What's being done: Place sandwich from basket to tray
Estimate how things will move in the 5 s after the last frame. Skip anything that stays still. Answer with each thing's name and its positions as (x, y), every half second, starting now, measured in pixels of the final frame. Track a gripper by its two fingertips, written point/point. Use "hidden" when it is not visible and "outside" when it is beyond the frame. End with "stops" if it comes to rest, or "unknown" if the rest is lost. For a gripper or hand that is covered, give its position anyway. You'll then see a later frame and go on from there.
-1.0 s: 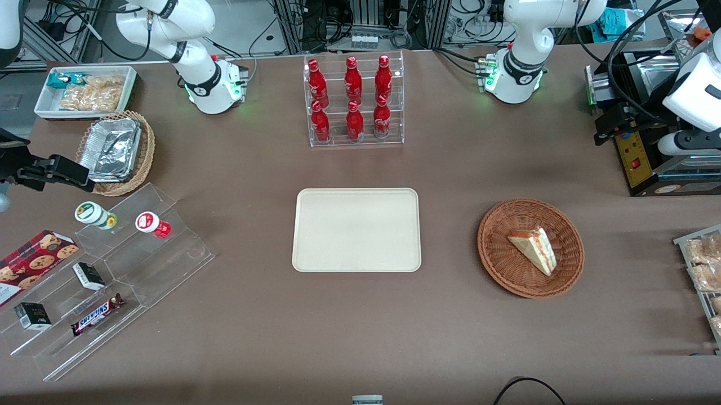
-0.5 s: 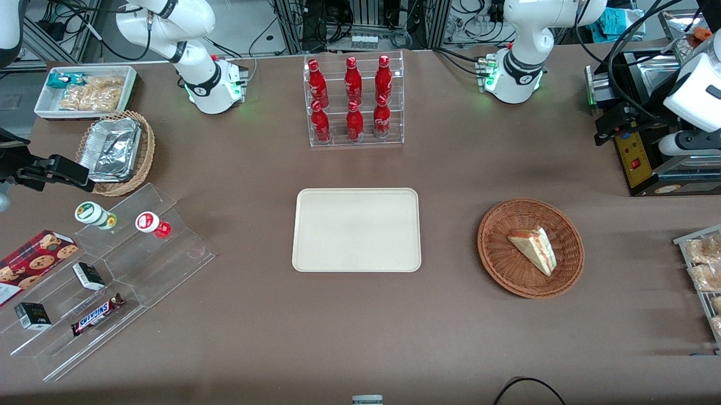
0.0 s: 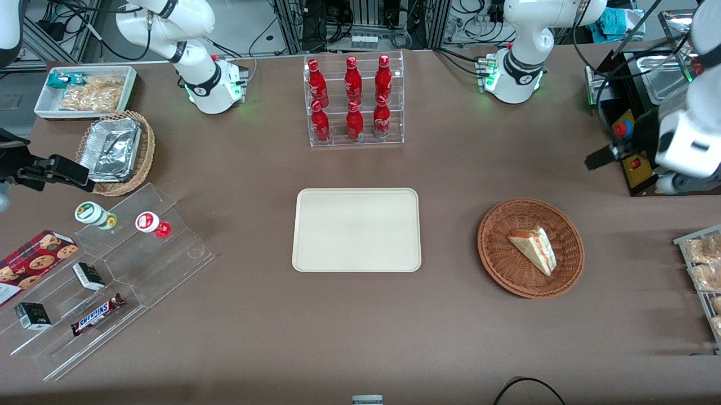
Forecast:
triangular sandwich: (534, 249) (534, 249) (534, 249) (532, 249) (523, 252) (451, 245) (380, 231) (362, 231) stops
gripper: (589, 166)/(627, 150) (555, 226)/(579, 202) (535, 250)/(552, 225) (528, 248)/(543, 227) (520, 247)/(525, 241) (441, 227)/(449, 222) (372, 217)/(380, 216) (356, 219)/(364, 219) (345, 221)/(367, 220) (378, 218)/(415, 215) (482, 186)/(524, 184)

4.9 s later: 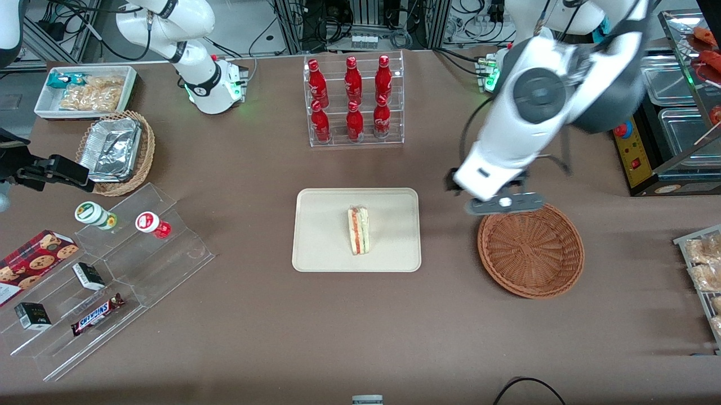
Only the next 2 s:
gripper: (458, 192)/(498, 189) (548, 166)/(591, 165) (588, 158)/(634, 158) (593, 156)/(641, 157) (591, 165)/(638, 167)

